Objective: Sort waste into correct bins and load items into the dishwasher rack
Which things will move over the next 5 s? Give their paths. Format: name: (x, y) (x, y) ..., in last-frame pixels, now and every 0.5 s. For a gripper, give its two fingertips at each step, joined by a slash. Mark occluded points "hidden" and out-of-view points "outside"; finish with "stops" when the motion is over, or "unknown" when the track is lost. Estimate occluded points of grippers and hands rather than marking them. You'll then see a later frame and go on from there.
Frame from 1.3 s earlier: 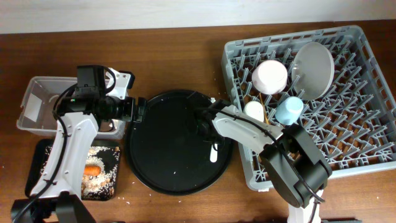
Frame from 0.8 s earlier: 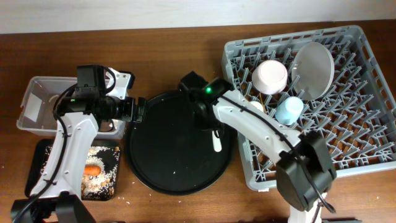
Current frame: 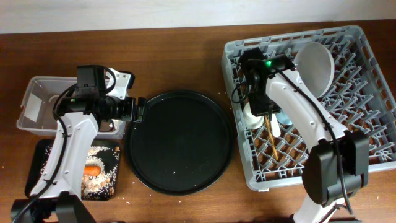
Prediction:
white plastic fork: (271, 107) (269, 124) stops
robot's left gripper: (121, 104)/(148, 108) (121, 104)/(148, 108) (121, 104)/(148, 108) (121, 104)/(148, 108) (121, 104)/(148, 108) (121, 104)/(148, 108) (121, 104)/(148, 108) (121, 104)/(148, 108) (94, 104)/(133, 116) (107, 133)/(143, 143) (96, 142)/(131, 140)
robot's right gripper: (272, 111)/(272, 111) (264, 100)/(287, 95) (259, 98)/(292, 92) (302, 101)/(350, 99) (294, 131)/(327, 130) (274, 135)/(303, 134) (270, 138)/(302, 132) stops

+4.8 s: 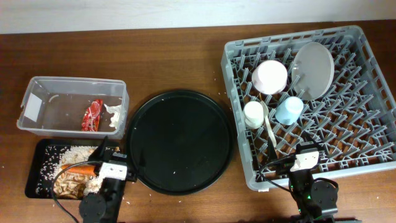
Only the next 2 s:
robot's left gripper: (107, 136)/(142, 143) (90, 144)/(124, 139) stops

